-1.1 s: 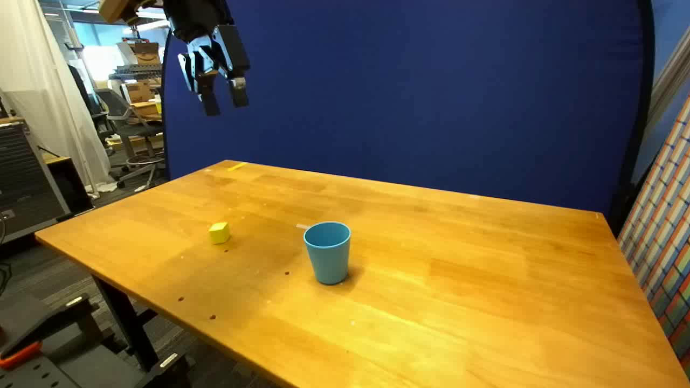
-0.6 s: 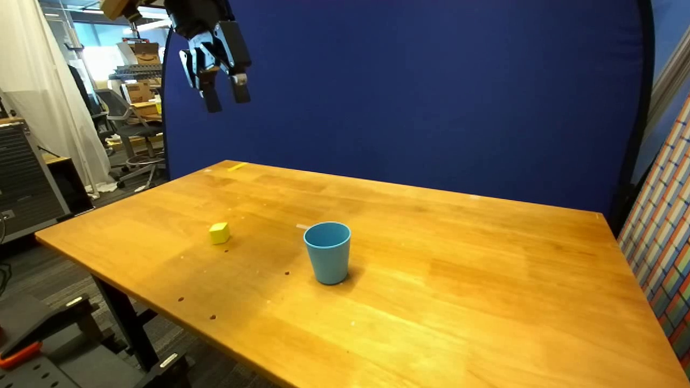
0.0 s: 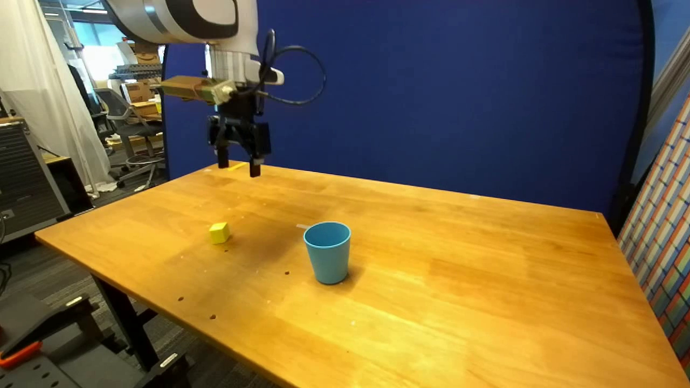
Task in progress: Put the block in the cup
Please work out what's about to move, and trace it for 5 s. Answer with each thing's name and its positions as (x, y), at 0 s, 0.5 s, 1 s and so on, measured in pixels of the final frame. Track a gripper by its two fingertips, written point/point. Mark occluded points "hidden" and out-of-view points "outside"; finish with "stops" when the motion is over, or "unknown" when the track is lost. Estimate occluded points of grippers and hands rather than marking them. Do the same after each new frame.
yellow block: (219, 233) (219, 233) (219, 233) (227, 229) (250, 216) (274, 204) (293, 198) (307, 204) hidden hidden hidden
gripper: (256, 176)/(226, 169) (256, 217)/(227, 206) (244, 231)/(216, 219) (235, 240)/(210, 228) (228, 244)/(217, 238) (257, 230)/(249, 223) (308, 200)/(303, 193) (309, 215)/(310, 207) (313, 229)/(318, 220) (312, 226)/(323, 207) (263, 178)/(264, 170)

